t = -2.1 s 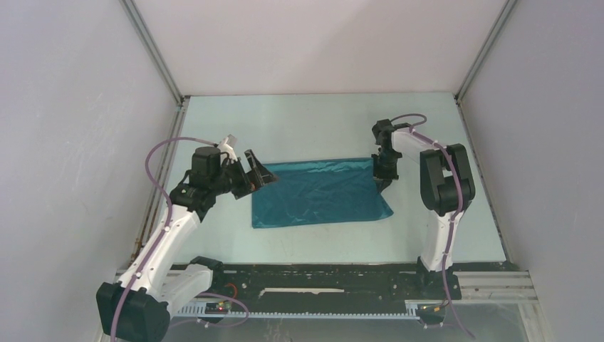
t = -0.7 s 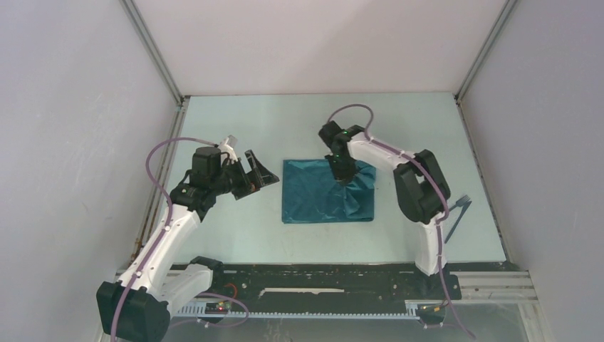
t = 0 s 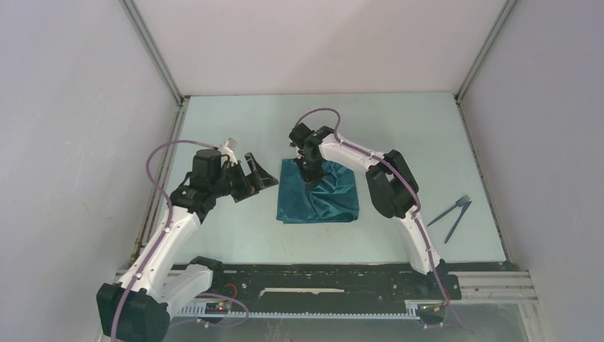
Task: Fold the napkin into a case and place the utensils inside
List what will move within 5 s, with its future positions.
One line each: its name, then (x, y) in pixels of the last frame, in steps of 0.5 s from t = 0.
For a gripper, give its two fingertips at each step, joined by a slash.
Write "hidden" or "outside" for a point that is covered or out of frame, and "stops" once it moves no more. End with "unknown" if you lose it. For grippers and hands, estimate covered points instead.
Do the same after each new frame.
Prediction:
robot's left gripper: (259, 190)/(276, 181) (255, 199)/(272, 190) (270, 209)/(278, 205) (278, 214)/(283, 212) (278, 216)/(284, 214) (278, 219)/(284, 216) (282, 221)/(282, 221) stops
robot's right gripper: (309, 191)/(309, 191) (310, 192)/(310, 192) (345, 188)/(345, 188) (345, 186)/(345, 186) (343, 187)/(343, 187) (343, 187)/(343, 187) (343, 188)/(343, 188) (336, 185)/(336, 185) (308, 190)/(313, 189) (291, 190)/(303, 190) (335, 171)/(350, 176)

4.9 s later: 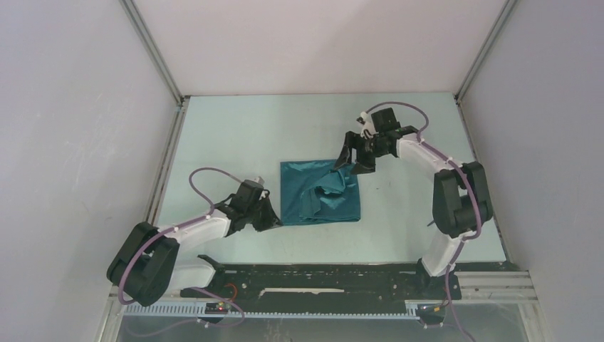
robot's left gripper: (282, 223)/(282, 223) (282, 223)/(282, 223) (281, 224)/(281, 224) (283, 225)/(283, 225) (283, 225)/(283, 225) (283, 225)/(283, 225) (283, 225)/(283, 225) (283, 225)/(283, 225) (278, 227)/(282, 225) (272, 226)/(285, 221) (279, 177)/(301, 171)
robot's right gripper: (333, 169)/(348, 174) (332, 180)/(345, 185) (329, 183)/(329, 183) (306, 170)/(306, 170) (292, 166)/(292, 166) (283, 170)/(283, 170) (278, 169)/(278, 169) (275, 170)/(275, 171) (287, 167)/(301, 172) (304, 169)/(319, 172) (343, 207)/(360, 212)

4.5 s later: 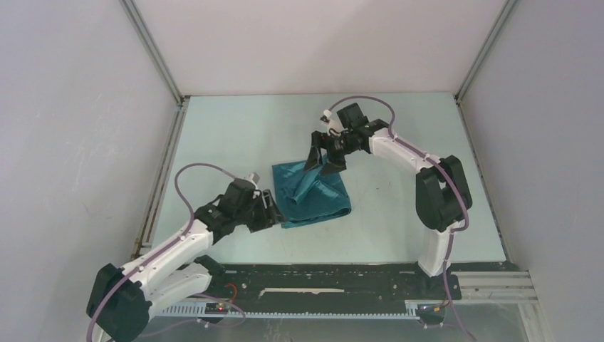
teal cloth napkin: (311, 192) (311, 191) (311, 191) (311, 191) (311, 190) (313, 182) (316, 173) stops
robot's left gripper: (272, 224)/(286, 219) (281, 177)/(303, 171) (282, 193)/(303, 195) (285, 197)/(295, 198) (281, 175)/(283, 175) (260, 168)/(281, 169) (255, 167)/(277, 162) (272, 175)/(284, 171) (284, 199)/(287, 196) (281, 178)/(283, 176) (266, 186)/(286, 177)
robot's right gripper: (306, 171)/(321, 174) (343, 208)/(360, 213) (338, 205)/(352, 212) (338, 204)/(348, 209) (343, 206)/(343, 206) (350, 186)/(350, 186) (353, 149)/(368, 151) (344, 185)/(358, 194) (345, 188)/(359, 197) (343, 189)/(357, 199) (347, 171)/(359, 181)

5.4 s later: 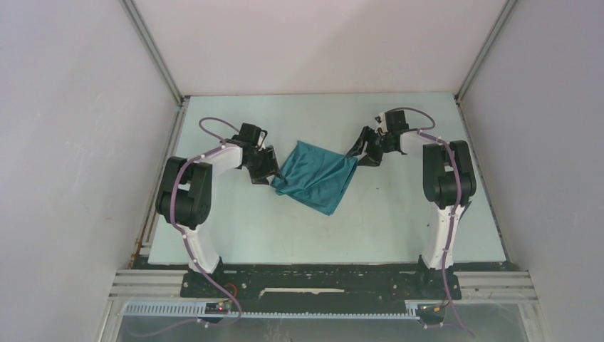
robot's left gripper: (269, 182)/(281, 177) (282, 183)/(282, 183) (279, 209)/(284, 205) (283, 218)/(293, 213) (294, 220)/(301, 217) (299, 208)/(299, 208) (282, 201)/(282, 201) (280, 205)/(280, 205) (280, 208)/(280, 208) (281, 207)/(281, 207) (284, 198)/(284, 198)
robot's right gripper: (348, 156)/(358, 163) (351, 162)/(352, 163) (346, 157)/(354, 162) (352, 175)/(366, 183) (350, 183)/(365, 190) (345, 191)/(358, 198) (338, 195)/(349, 205) (337, 198)/(347, 206) (339, 199)/(347, 205) (342, 204)/(343, 205) (345, 190)/(345, 190)

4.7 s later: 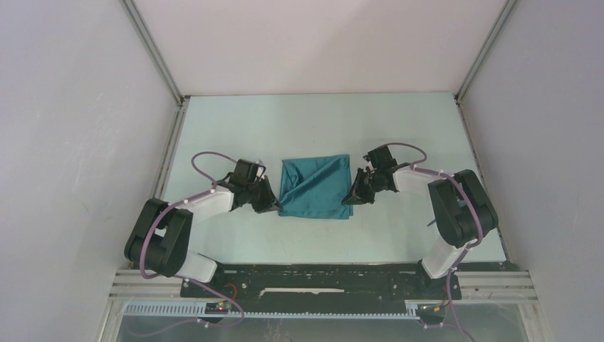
teal cloth napkin: (316, 187) (316, 186) (315, 174) (315, 175) (316, 183) (316, 186) stops
robot's left gripper: (282, 207)/(282, 207) (285, 168)/(285, 168) (281, 129)/(281, 129) (283, 121)/(283, 121) (279, 168)/(279, 168) (281, 202)/(281, 202) (283, 210)/(283, 210) (282, 214)/(282, 214) (279, 217)/(282, 216) (276, 217)/(284, 214) (282, 219)/(283, 218)
robot's right gripper: (343, 203)/(343, 203) (344, 168)/(344, 168) (341, 138)/(341, 138) (341, 125)/(341, 125) (341, 166)/(341, 166) (341, 192)/(341, 192) (345, 201)/(345, 201) (345, 204)/(345, 204) (346, 210)/(351, 213) (345, 213)/(354, 218) (344, 213)/(355, 219)

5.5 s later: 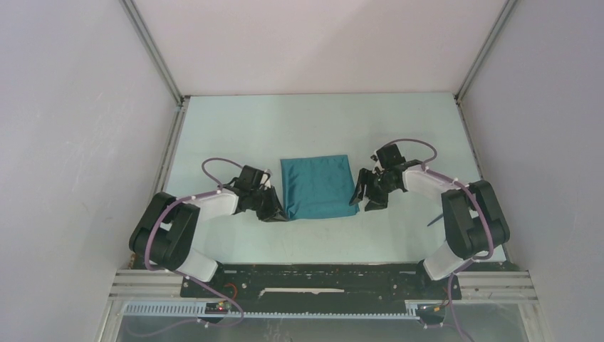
robot's left gripper: (287, 219)/(288, 218) (273, 220)/(282, 217) (295, 207)/(296, 207) (293, 215)/(293, 215) (294, 214)/(294, 214) (294, 214)/(294, 214) (292, 214)/(296, 212) (298, 195)/(303, 191) (293, 208)/(299, 205) (293, 207)/(300, 203) (294, 198)/(301, 194)
robot's right gripper: (350, 204)/(364, 209) (350, 207)/(360, 209) (335, 186)/(352, 189) (284, 179)/(293, 186) (276, 177)/(284, 184) (270, 162)/(278, 168) (271, 136)/(279, 144) (318, 130)/(325, 139) (325, 149)/(330, 159) (335, 135)/(346, 143) (355, 201)/(363, 207)

